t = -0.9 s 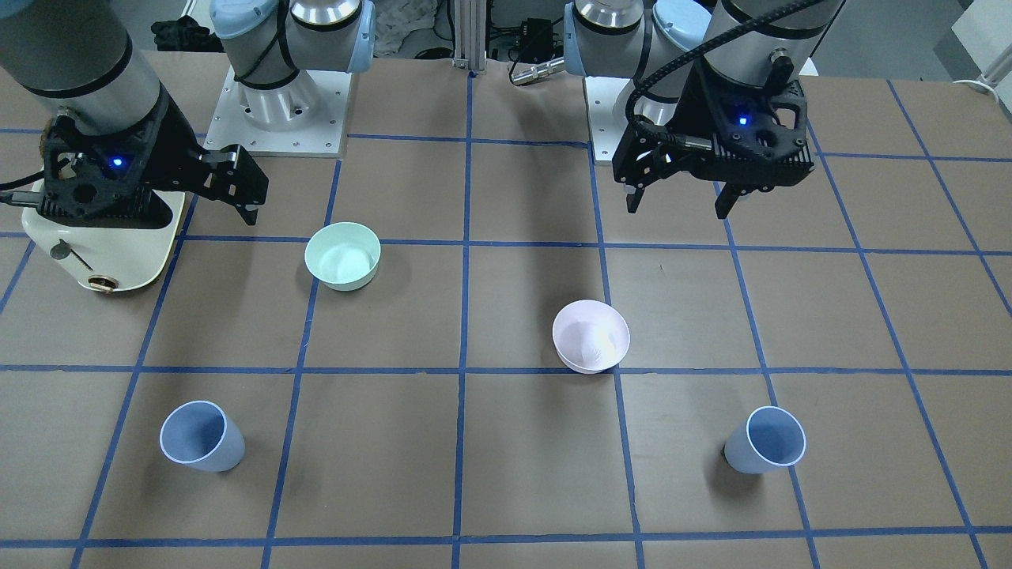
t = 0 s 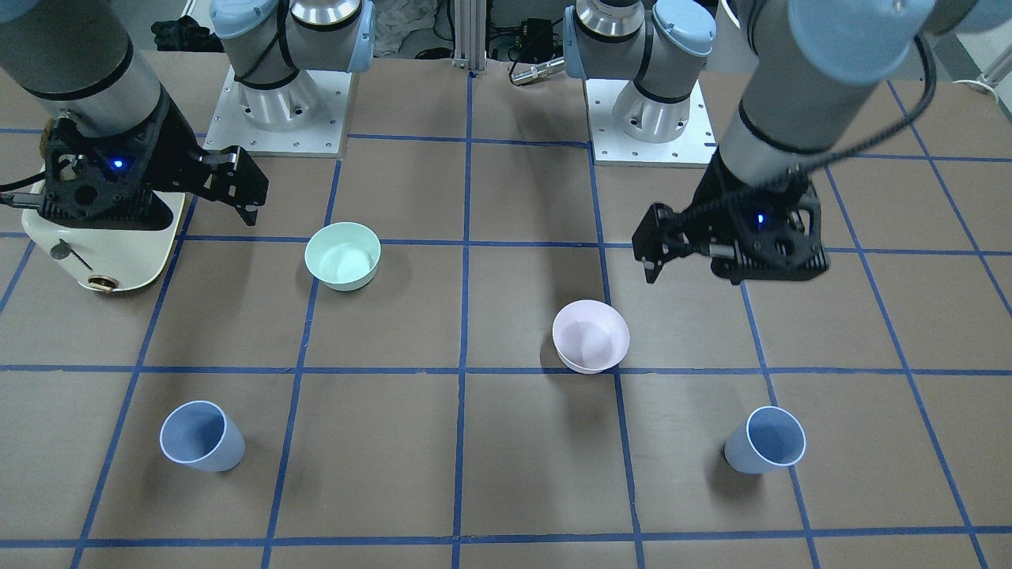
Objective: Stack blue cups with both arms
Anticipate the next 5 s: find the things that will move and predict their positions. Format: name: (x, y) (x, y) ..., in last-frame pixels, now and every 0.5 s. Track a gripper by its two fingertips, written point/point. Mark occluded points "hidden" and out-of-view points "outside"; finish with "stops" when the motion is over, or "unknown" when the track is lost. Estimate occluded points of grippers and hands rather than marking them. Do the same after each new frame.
blue cup: (765, 441) (765, 441) (765, 441) (753, 440) (635, 431) (516, 422) (480, 411) (466, 399) (459, 392) stops
blue cup: (202, 436) (202, 436) (202, 436) (202, 436) (202, 436) (202, 436) (202, 436) (202, 436) (218, 421) (250, 388) (343, 357)
robot's left gripper: (728, 283)/(651, 281) (765, 405)/(697, 406) (778, 441)/(724, 441) (752, 450)/(745, 450) (666, 470)/(663, 470) (491, 435)/(487, 435) (437, 394)/(431, 393) (475, 382)/(424, 380) (533, 282)/(462, 283) (594, 231)/(522, 233) (645, 232)/(572, 228)
robot's right gripper: (252, 221)/(169, 219) (259, 225)/(179, 223) (255, 239)/(174, 237) (222, 331)/(138, 329) (190, 402)/(109, 403) (190, 426)/(116, 426) (204, 433)/(135, 433) (206, 432)/(151, 432) (182, 425)/(178, 425) (212, 393)/(209, 393) (340, 346)/(337, 345)

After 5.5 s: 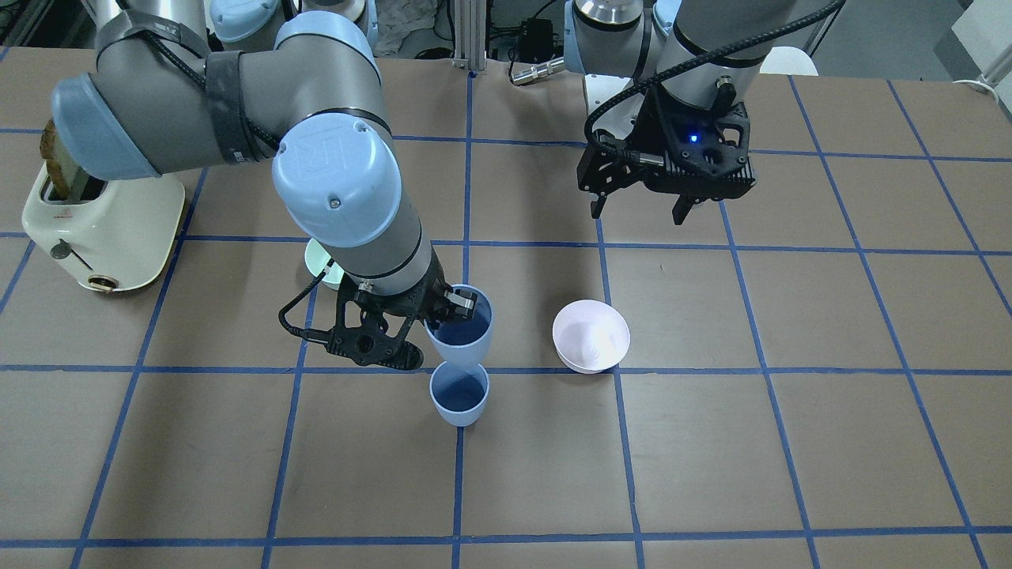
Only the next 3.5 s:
blue cup: (460, 326) (464, 337) (466, 348) (463, 360) (460, 372) stops
robot's right gripper: (434, 321)/(430, 320) (442, 331)/(439, 330) (441, 339)/(438, 338) (442, 348)/(432, 346) (424, 357)/(401, 351) (369, 341)/(300, 328) (286, 289)/(205, 281) (249, 262)/(168, 253)

